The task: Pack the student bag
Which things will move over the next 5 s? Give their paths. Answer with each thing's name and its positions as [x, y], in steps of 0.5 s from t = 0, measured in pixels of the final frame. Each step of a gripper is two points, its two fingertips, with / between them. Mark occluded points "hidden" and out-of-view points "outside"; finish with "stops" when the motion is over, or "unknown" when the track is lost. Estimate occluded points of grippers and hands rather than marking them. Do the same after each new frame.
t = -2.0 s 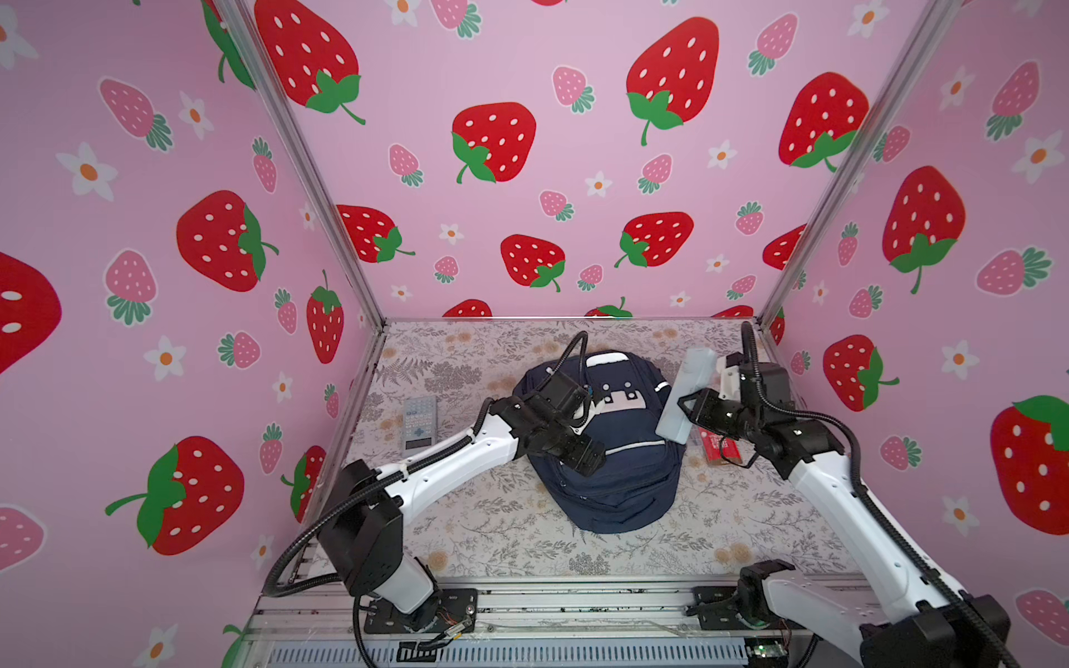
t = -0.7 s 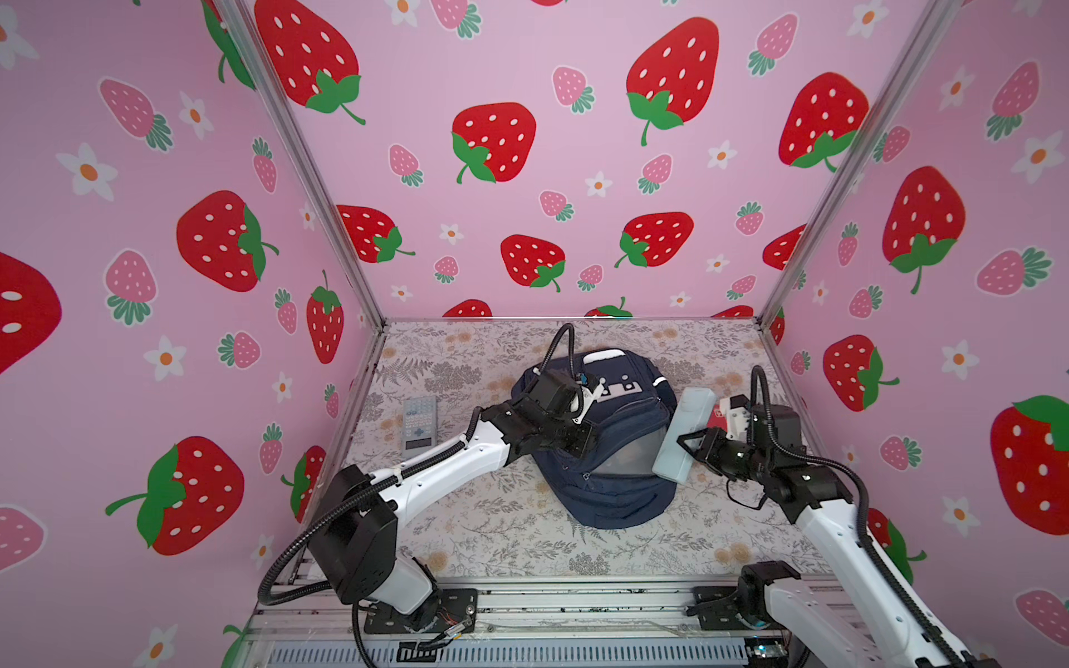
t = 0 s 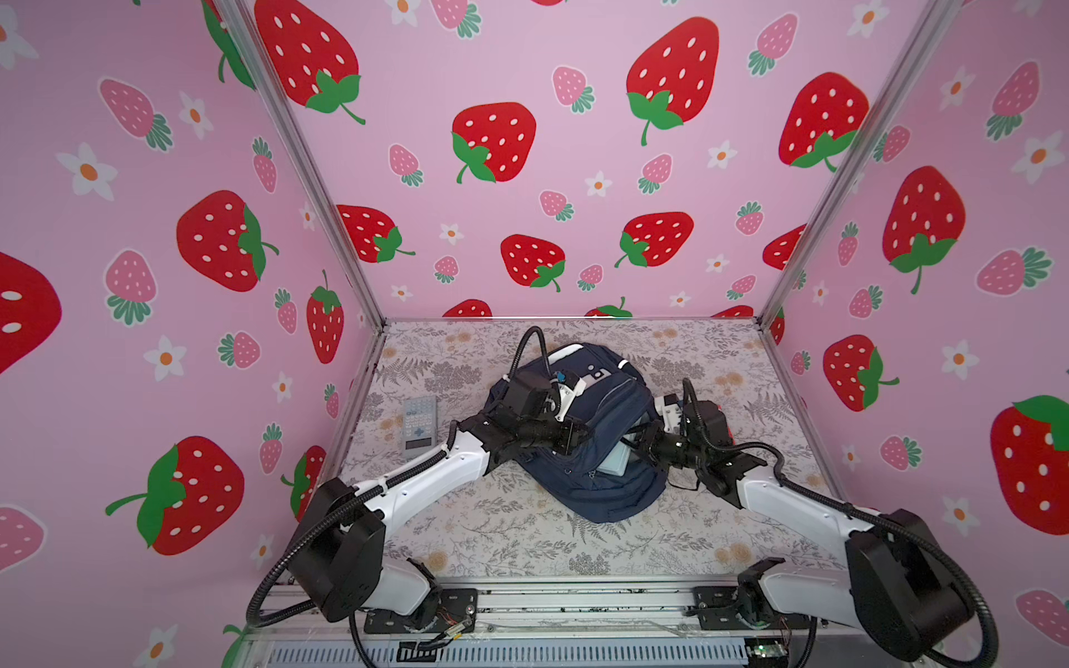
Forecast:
light grey calculator: [419, 424] [419, 424] [419, 424] [419, 424] [420, 424] [424, 423] [428, 423] [434, 422] [439, 421] stops
robot's left gripper: [592, 433]/[593, 433] [583, 430]/[583, 431] [563, 427]/[576, 430] [436, 407]/[473, 397] [397, 424]/[433, 407] [397, 419]/[434, 409] [414, 410]/[450, 403] [419, 409]/[454, 403] [429, 406]/[465, 405] [430, 411]/[465, 411] [433, 403]/[463, 401]
robot's right gripper: [617, 435]/[620, 441] [595, 424]/[608, 438] [660, 428]/[677, 442] [649, 415]/[668, 424] [635, 421]/[654, 429] [628, 422]/[647, 430] [620, 425]/[637, 433] stops

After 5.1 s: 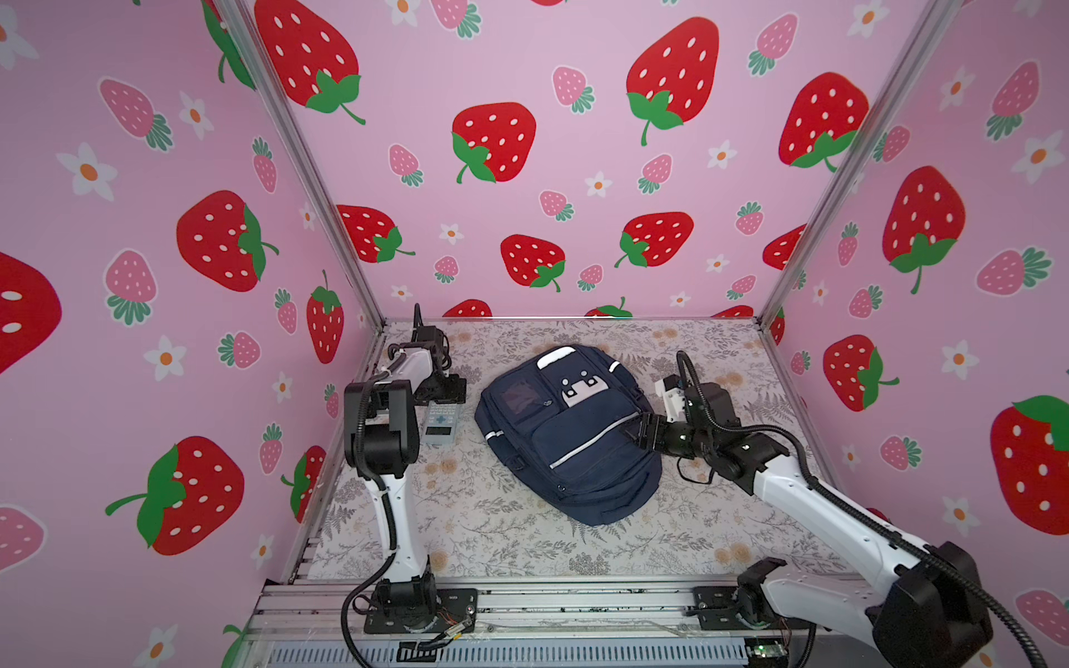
light grey calculator: [441, 414] [458, 397] [518, 401] [540, 401] [555, 399] [558, 399] [636, 389] [686, 410] [693, 430] [673, 434] [646, 438]
robot's left gripper: [433, 403]/[463, 402] [446, 381]/[475, 372] [503, 378]/[530, 367] [536, 377]/[564, 367] [539, 374]/[566, 364] [535, 362]/[567, 352] [549, 349]/[577, 355] [610, 446]/[627, 465] [615, 444]/[615, 444] [591, 410]/[592, 411] [601, 427]/[603, 428]
robot's right gripper: [620, 428]/[638, 434] [571, 437]/[589, 433] [539, 396]/[558, 390] [547, 382]/[562, 379] [553, 379]/[559, 379] [555, 381]/[559, 380] [635, 377]/[640, 378] [707, 418]/[712, 422] [701, 427]/[705, 430] [678, 426]/[682, 429] [650, 429]/[652, 432]

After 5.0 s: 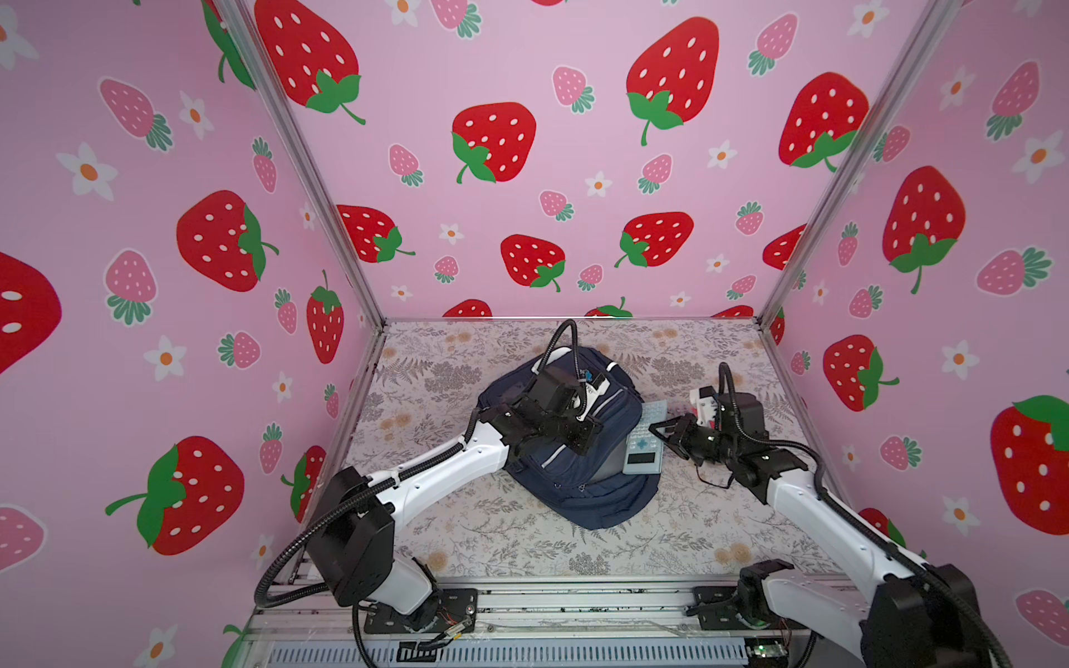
navy blue backpack: [575, 436] [573, 436] [573, 436] [603, 449] [621, 459] [613, 443] [613, 443] [615, 440] [614, 433] [607, 426] [605, 423]
light grey calculator: [646, 438] [623, 449] hidden hidden [625, 474] hidden hidden hidden hidden [613, 434] [608, 441]
robot's left gripper: [601, 427]/[603, 428] [602, 432]/[604, 433] [607, 431]/[608, 432] [595, 416]/[614, 426] [548, 456]/[574, 458] [569, 463]/[596, 456] [578, 440]/[608, 466] [586, 458]/[594, 469] [580, 432]/[582, 432] [589, 438]/[590, 438] [592, 441]/[593, 441]
robot's right gripper: [650, 429]/[652, 432] [625, 438]/[628, 442] [595, 426]/[601, 432] [636, 435]/[657, 448] [651, 446]/[676, 454] [645, 445]/[669, 450] [656, 445]/[680, 448] [653, 444]/[677, 447] [664, 448]/[692, 452] [608, 479]/[628, 473] [601, 471]/[619, 468]

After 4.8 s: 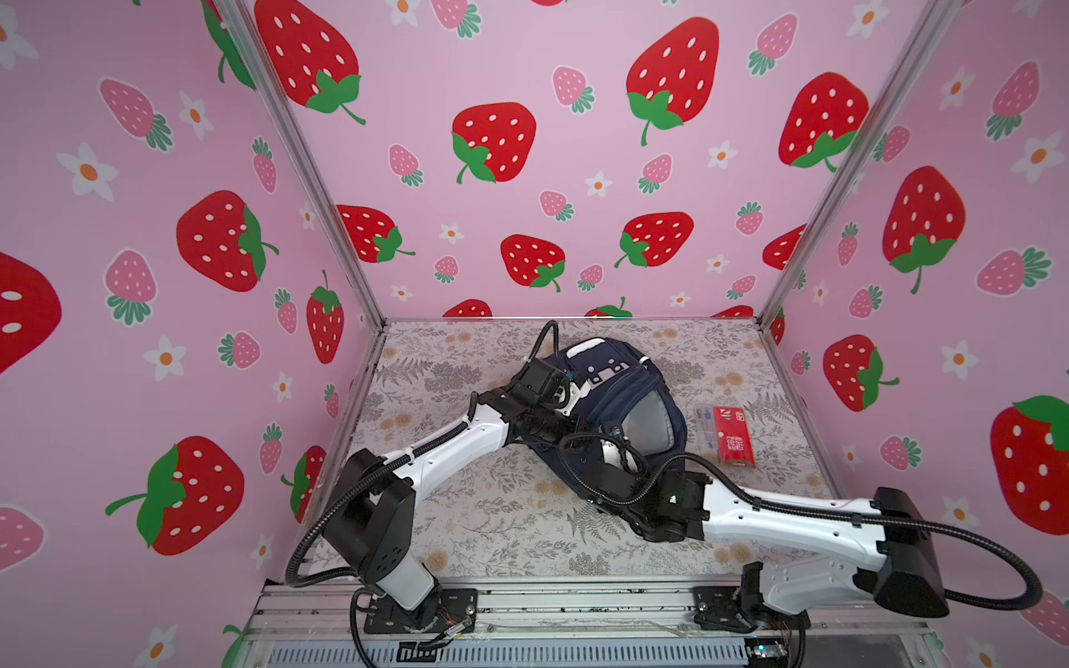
navy blue backpack: [605, 423] [605, 423] [603, 424] [603, 424] [602, 423] [595, 428] [590, 434] [585, 434] [562, 434] [553, 436] [552, 441]
robot's left gripper: [591, 440]/[592, 440] [593, 442]/[594, 442] [595, 446]/[596, 446] [594, 445]/[595, 446] [600, 446]/[602, 446] [555, 455]/[591, 454] [559, 470]/[578, 453] [572, 464]/[574, 461] [523, 449]/[526, 447] [487, 444]/[510, 429] [536, 493]/[561, 477]
robot's right gripper: [598, 469]/[618, 466] [599, 475]/[614, 472] [608, 466]/[617, 464] [616, 466]/[617, 466] [637, 461]/[638, 461] [610, 478]/[611, 478] [590, 486]/[590, 485] [593, 486]/[593, 486] [630, 464]/[631, 464] [603, 477]/[604, 477] [570, 496]/[571, 495]

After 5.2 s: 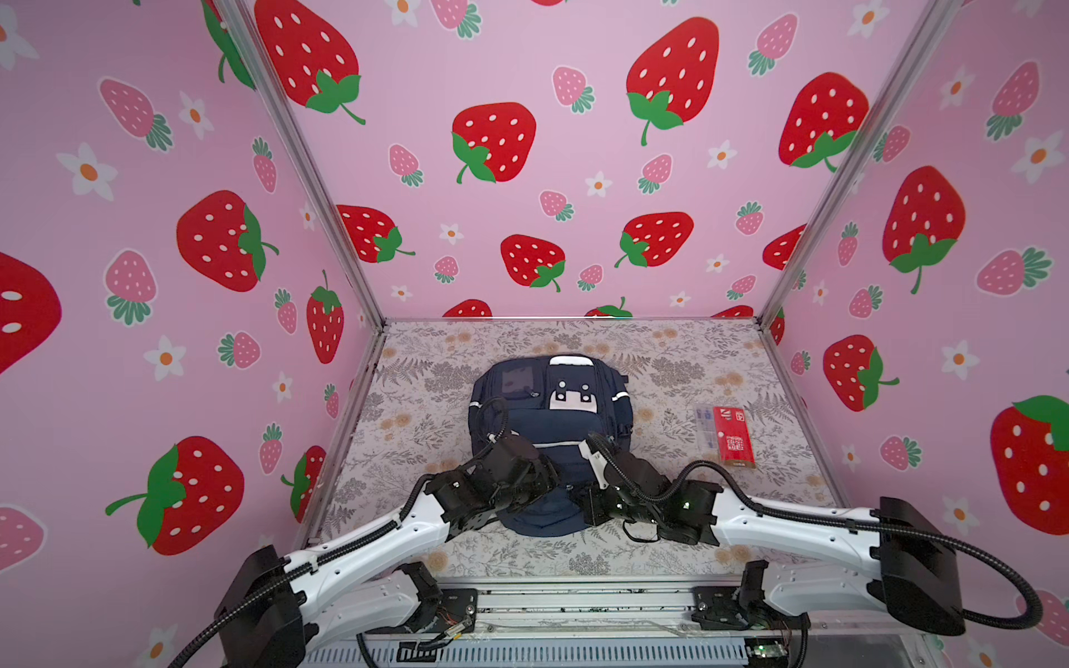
robot's left gripper: [539, 486]/[562, 470] [539, 473]/[540, 472] [531, 476]/[532, 476] [528, 489]/[546, 484] [530, 460]/[554, 476] [535, 467]/[555, 495] [546, 467]/[547, 467] stops
robot's right gripper: [570, 496]/[570, 496] [601, 479]/[601, 479] [627, 437]/[627, 437] [623, 426]/[640, 424] [629, 430]/[651, 430] [607, 435]/[625, 435] [597, 436]/[612, 436] [592, 443]/[604, 443] [601, 457]/[609, 456] [595, 442]/[604, 443] [596, 464]/[600, 461]

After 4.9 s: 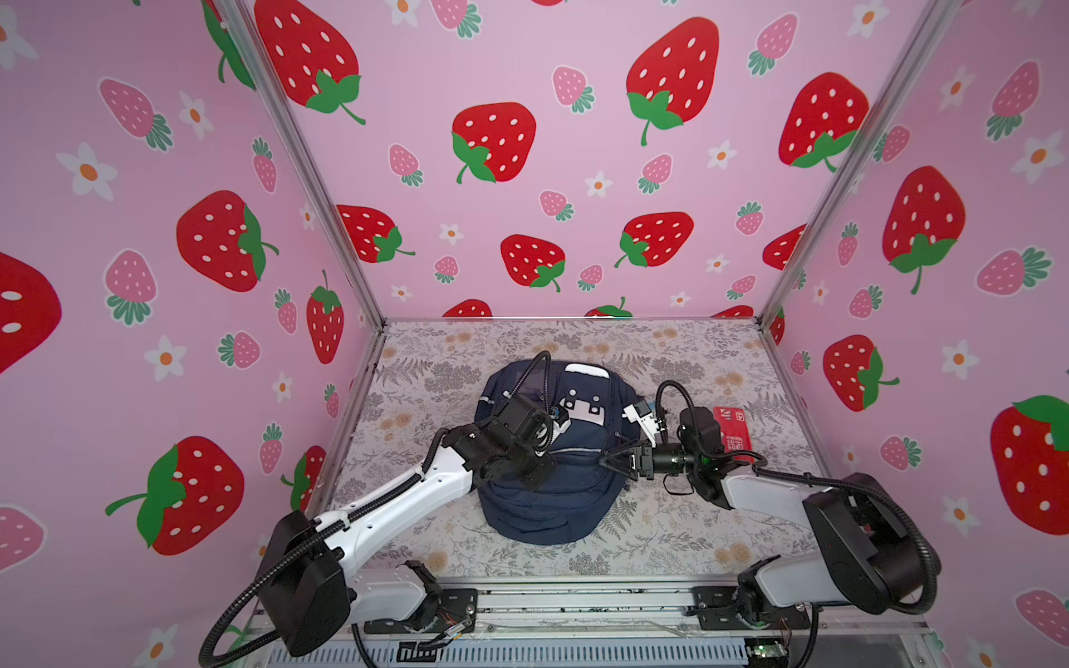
robot's left gripper: [547, 462]/[548, 463] [547, 462]/[547, 463] [547, 464]/[548, 464] [548, 466]/[548, 466] [490, 415]/[519, 417] [497, 433]/[508, 428] [510, 427]/[511, 426] [502, 428]/[502, 427] [501, 438]/[501, 437] [503, 419]/[521, 410] [514, 424]/[533, 426]
robot's right gripper: [598, 462]/[602, 459] [597, 465]/[601, 464] [603, 467]/[603, 467] [586, 485]/[587, 485] [571, 489]/[571, 489] [575, 491]/[575, 491] [559, 494]/[559, 494] [505, 485]/[505, 484] [513, 478]/[527, 472] [640, 412]/[665, 418] [694, 423]/[718, 434]

